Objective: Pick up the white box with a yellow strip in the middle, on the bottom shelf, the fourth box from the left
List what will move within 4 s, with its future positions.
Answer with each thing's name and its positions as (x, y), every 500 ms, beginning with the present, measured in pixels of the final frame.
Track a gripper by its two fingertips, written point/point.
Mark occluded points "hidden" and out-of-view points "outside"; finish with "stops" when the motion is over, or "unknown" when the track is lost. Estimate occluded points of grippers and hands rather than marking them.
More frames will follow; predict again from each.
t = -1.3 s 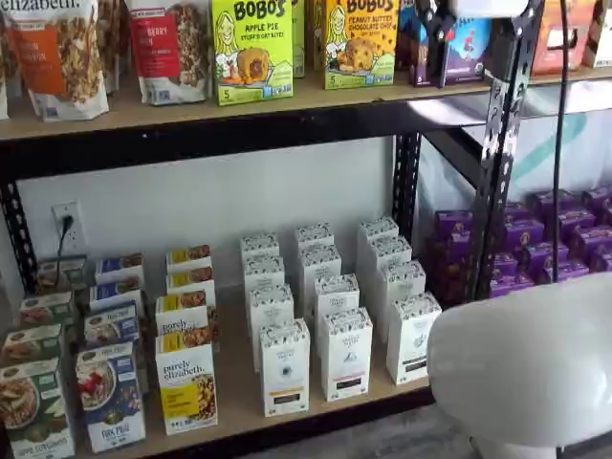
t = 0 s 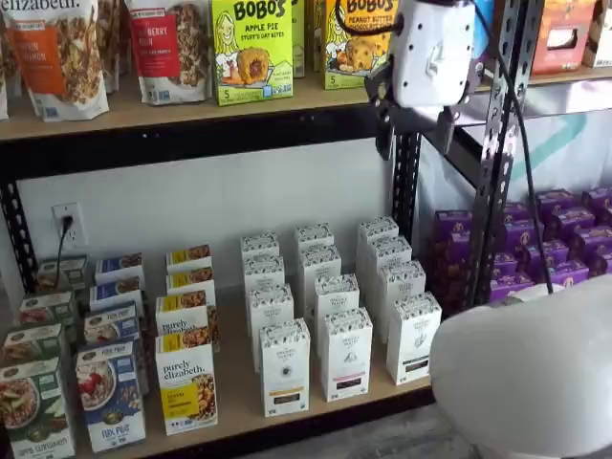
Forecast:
gripper: (385, 153)/(437, 150) (363, 194)/(411, 190) (332, 230)/(378, 225) (310, 247)/(354, 241) (293, 280)/(334, 273) (282, 304)/(321, 297) (276, 320)/(314, 313) (268, 330)/(305, 324) (270, 326)/(306, 319)

